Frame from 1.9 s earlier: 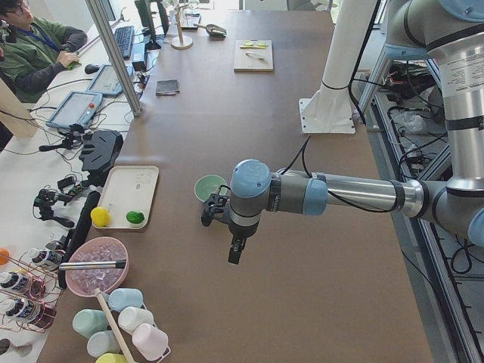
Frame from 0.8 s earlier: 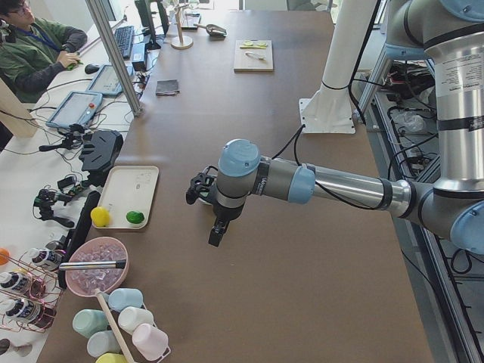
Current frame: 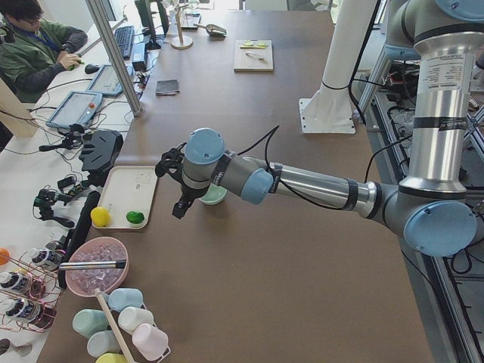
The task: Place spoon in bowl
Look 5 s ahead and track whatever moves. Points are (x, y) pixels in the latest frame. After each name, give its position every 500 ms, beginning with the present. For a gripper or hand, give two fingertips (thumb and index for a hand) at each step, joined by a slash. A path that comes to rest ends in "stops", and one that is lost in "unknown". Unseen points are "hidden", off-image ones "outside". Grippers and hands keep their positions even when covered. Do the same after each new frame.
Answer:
green bowl: (210, 188) (210, 188) hidden hidden hidden hidden (223, 122) (232, 112) hidden hidden (235, 108)
hand on the left: (76, 55)/(81, 60) (76, 55)/(81, 60) (72, 52)/(78, 57) (69, 49)/(75, 53) stops
robot's left gripper: (181, 214)/(198, 193) (189, 215)/(201, 195) (199, 210)/(208, 191) (202, 212)/(210, 196) (203, 195)/(204, 194) (206, 157)/(207, 157) (223, 126)/(223, 125) (229, 118)/(230, 115) (224, 123)/(228, 110) (207, 142)/(214, 125) (191, 184)/(204, 166)
robot's right gripper: (242, 1)/outside (238, 15)/(238, 9) (237, 25)/(238, 18) (237, 25)/(238, 19) (237, 25)/(238, 19) (237, 25)/(238, 19) (237, 25)/(239, 19) (237, 25)/(239, 19) (238, 26)/(239, 20) (240, 29)/(241, 23) (244, 38)/(248, 32)

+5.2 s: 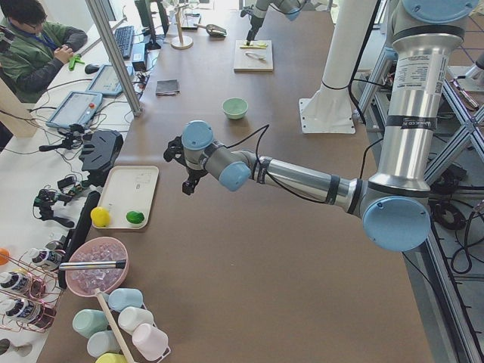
white spoon: (256, 55) (256, 55) (256, 55) (252, 61) (245, 71) (238, 83) (235, 96) (234, 102) stops
robot's left gripper: (191, 191)/(205, 172) (192, 193)/(205, 174) (193, 193)/(206, 174) (193, 193)/(206, 174) (193, 194)/(206, 175) (193, 194)/(206, 175) (193, 195)/(206, 176) (193, 195)/(206, 176) (189, 201)/(202, 181) (186, 231)/(201, 208) (215, 270)/(228, 244)
robot's right gripper: (246, 45)/(251, 39) (249, 55)/(254, 50) (250, 55)/(252, 54) (248, 56)/(250, 55) (238, 66)/(240, 65) (231, 85)/(233, 84) (229, 95)/(232, 94) (226, 90)/(236, 83) (223, 66)/(230, 57) (223, 37)/(224, 27) (233, 15)/(232, 8)

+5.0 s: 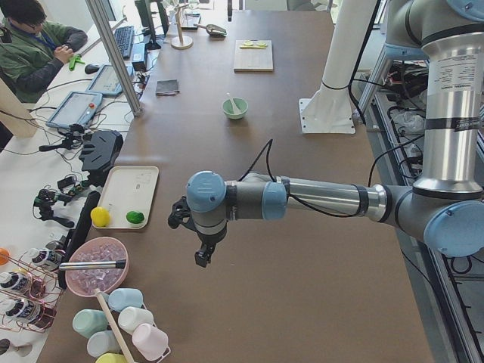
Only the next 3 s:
robot's left gripper: (213, 268)/(227, 242) (217, 280)/(231, 254) (221, 278)/(235, 252) (220, 276)/(234, 250) stops
robot's right gripper: (232, 17)/(231, 9) (244, 5)/outside (251, 3)/outside stops

